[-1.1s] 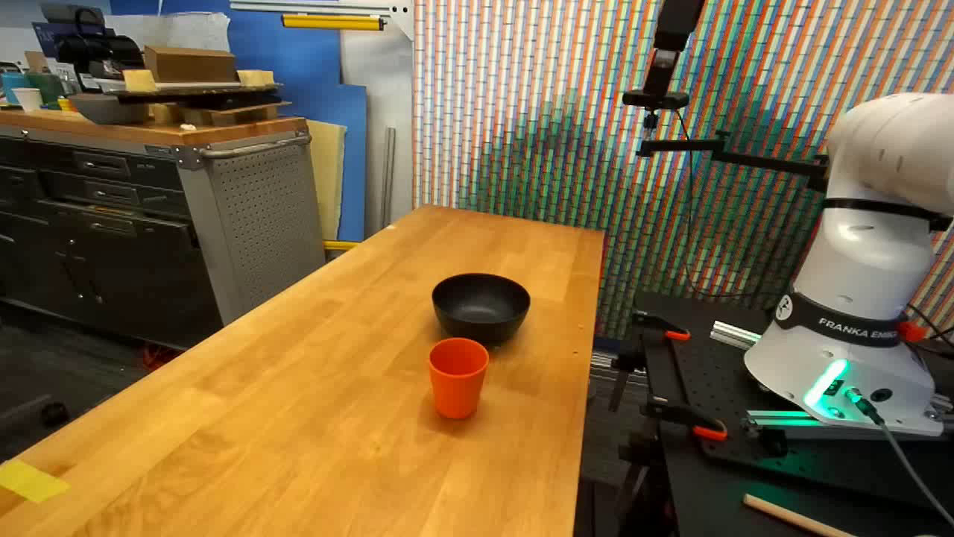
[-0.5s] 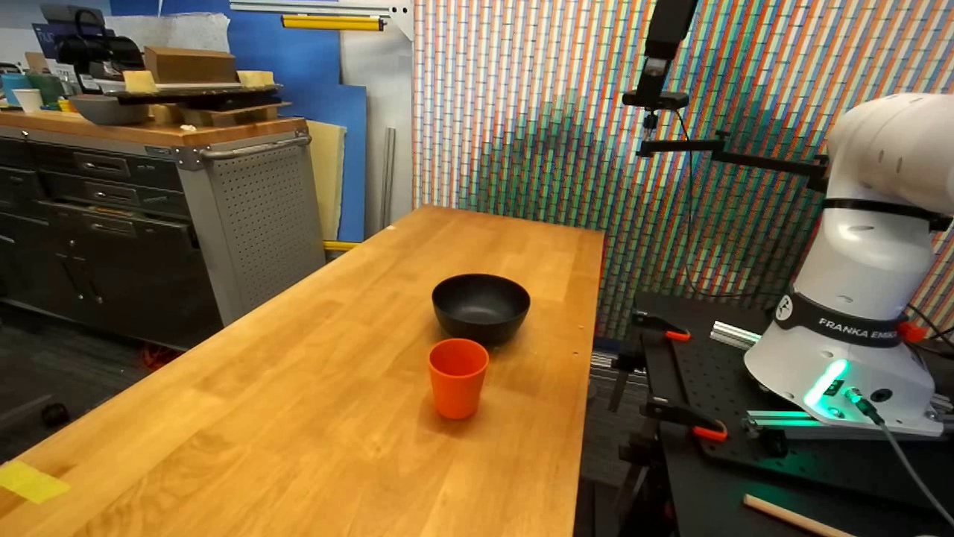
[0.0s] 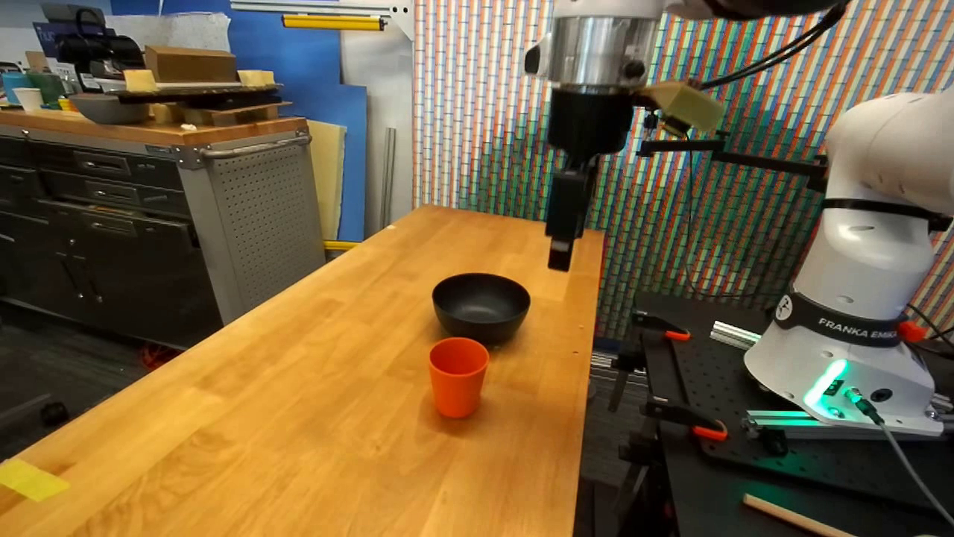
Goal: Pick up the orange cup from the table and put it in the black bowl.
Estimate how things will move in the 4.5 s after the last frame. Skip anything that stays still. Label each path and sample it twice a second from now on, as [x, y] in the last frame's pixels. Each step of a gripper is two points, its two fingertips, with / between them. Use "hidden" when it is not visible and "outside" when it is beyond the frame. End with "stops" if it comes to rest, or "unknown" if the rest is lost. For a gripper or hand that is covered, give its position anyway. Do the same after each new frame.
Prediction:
orange cup: [458, 377] [458, 377] [458, 377] [454, 377] [434, 346] [425, 262] [461, 270] [487, 278] [489, 289] [491, 299]
gripper: [573, 232]/[560, 263] [514, 297]/[493, 337] [481, 319]/[458, 361] [467, 358]/[456, 375] [450, 353]/[448, 355] [441, 232]/[439, 234] [496, 233]/[494, 234] [505, 287]/[503, 288] [500, 290]/[494, 294] [494, 252]/[465, 265]

